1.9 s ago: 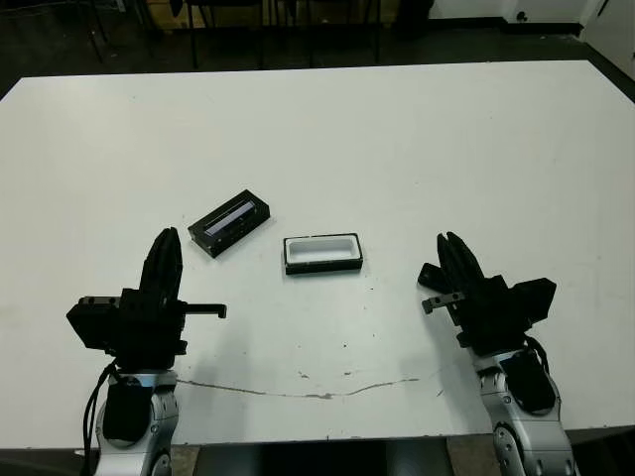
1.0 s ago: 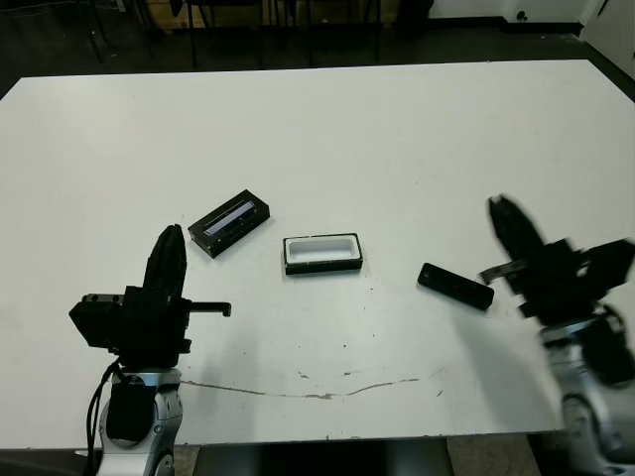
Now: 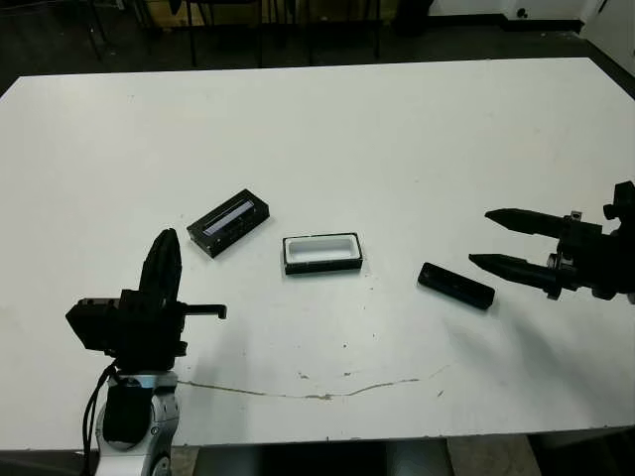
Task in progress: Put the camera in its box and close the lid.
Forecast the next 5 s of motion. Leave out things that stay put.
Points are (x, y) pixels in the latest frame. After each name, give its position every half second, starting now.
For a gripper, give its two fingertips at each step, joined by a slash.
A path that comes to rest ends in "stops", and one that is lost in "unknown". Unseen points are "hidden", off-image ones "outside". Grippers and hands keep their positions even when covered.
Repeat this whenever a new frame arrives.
right gripper: (468, 257)/(484, 214) (462, 273)/(484, 213) (454, 290)/(473, 232) (450, 301)/(468, 245) (448, 310)/(467, 255) (447, 317)/(467, 262) (447, 319)/(469, 265) (447, 320)/(471, 268) (444, 306)/(471, 267) (453, 294)/(462, 276) (462, 285)/(473, 267)

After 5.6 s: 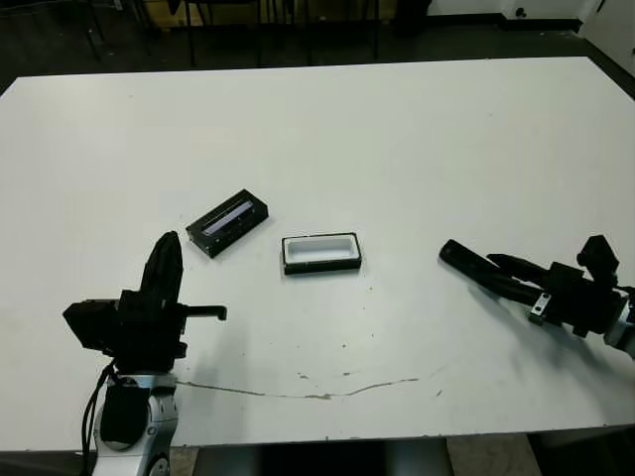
slim black camera: (474, 266) (435, 245) (395, 225) (355, 204) (351, 216) (347, 227) (346, 232) (346, 230) (345, 231) (345, 241) (342, 243)
left gripper: (167, 233)/(175, 231) (169, 235)/(177, 233) (171, 236)/(179, 234) (174, 238)/(182, 236) (175, 239)/(183, 237) (176, 240)/(184, 238) (179, 242)/(187, 240) stops
right gripper: (473, 276)/(486, 256) (435, 256)/(444, 233) (397, 235)/(401, 210) (358, 215)/(358, 186) (354, 226)/(353, 199) (351, 237)/(347, 211) (350, 241)/(346, 217) (350, 239)/(346, 214) (349, 240)/(345, 215) (350, 249)/(345, 225) (349, 251)/(344, 230)

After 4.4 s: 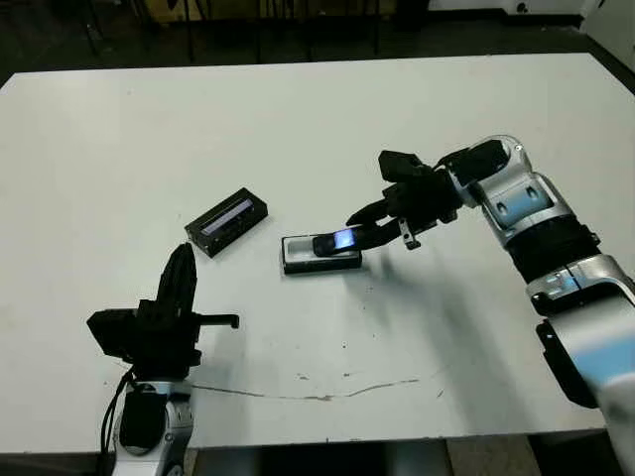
slim black camera: (345, 240) (344, 243) (331, 246) (318, 248) (323, 239) (325, 242) stops
right gripper: (350, 248)/(345, 224) (351, 251)/(346, 229) (338, 254)/(333, 232) (325, 256)/(320, 235) (344, 224)/(341, 180) (375, 201)/(399, 125) (374, 212)/(395, 138) (363, 231)/(374, 166) (358, 241)/(363, 188) (355, 245)/(357, 205) (353, 248)/(352, 223)

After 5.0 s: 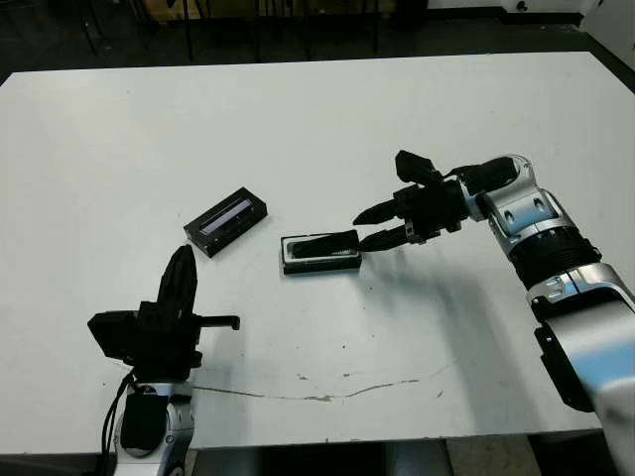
left gripper: (182, 246)/(189, 245) (182, 246)/(189, 244) (181, 246)/(189, 244) (181, 246)/(189, 244) (181, 246)/(189, 244) (168, 217)/(177, 216) (138, 145)/(150, 148) (192, 122)/(225, 156) (206, 171)/(248, 202) (209, 188)/(246, 223) (209, 200)/(246, 237)
right gripper: (353, 248)/(352, 223) (357, 254)/(355, 234) (349, 247)/(350, 237) (352, 240)/(351, 233) (376, 207)/(376, 200) (407, 183)/(410, 175) (442, 181)/(449, 174) (462, 190)/(468, 183) (466, 189)/(473, 182) (466, 197)/(472, 190) (463, 202)/(470, 195)

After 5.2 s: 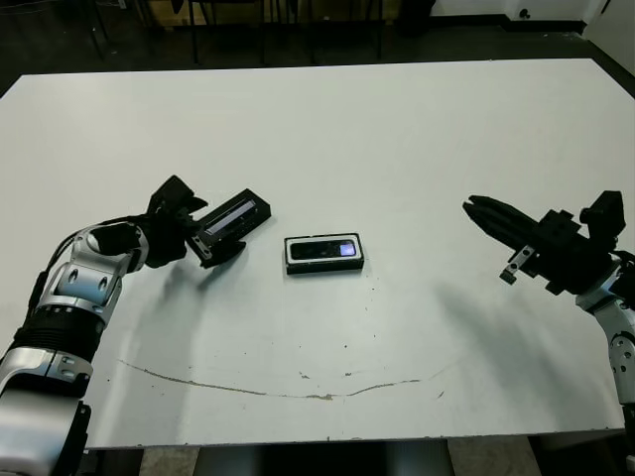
black box lid: (228, 223) (228, 223) (234, 223) (248, 219) (287, 210) (295, 229) (288, 222) (287, 219) (293, 229) (296, 238) (303, 243)
left gripper: (208, 204)/(246, 243) (207, 206)/(246, 238) (216, 210)/(248, 239) (232, 209)/(257, 237) (270, 199)/(289, 236) (280, 215)/(296, 252) (273, 211)/(290, 244) (271, 210)/(289, 239) (277, 219)/(295, 249) (281, 228)/(298, 259) (288, 234)/(304, 266)
right gripper: (462, 204)/(469, 197) (464, 204)/(470, 197) (465, 205)/(471, 198) (465, 208)/(471, 201) (460, 216)/(466, 210) (459, 218)/(465, 212) (456, 221)/(462, 215) (453, 225)/(459, 218) stops

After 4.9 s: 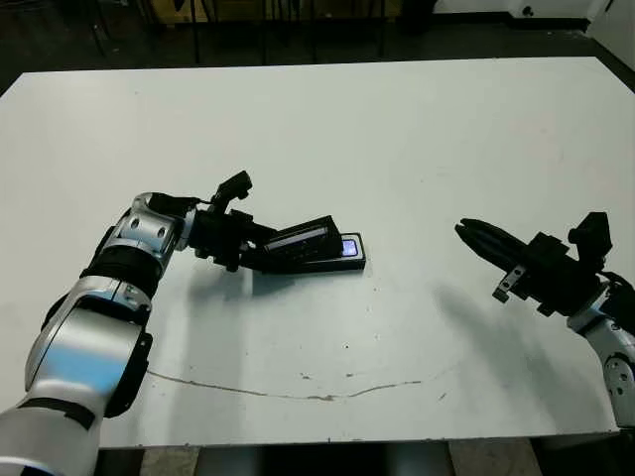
black box lid: (300, 243) (316, 244) (329, 247) (329, 249) stops
left gripper: (284, 234)/(301, 265) (304, 235)/(316, 271) (316, 236)/(325, 275) (315, 236)/(324, 275) (314, 235)/(322, 275) (309, 233)/(317, 276) (268, 228)/(276, 281) (232, 223)/(247, 277) (280, 175)/(309, 196) (325, 201)/(335, 202) (322, 222)/(330, 224)

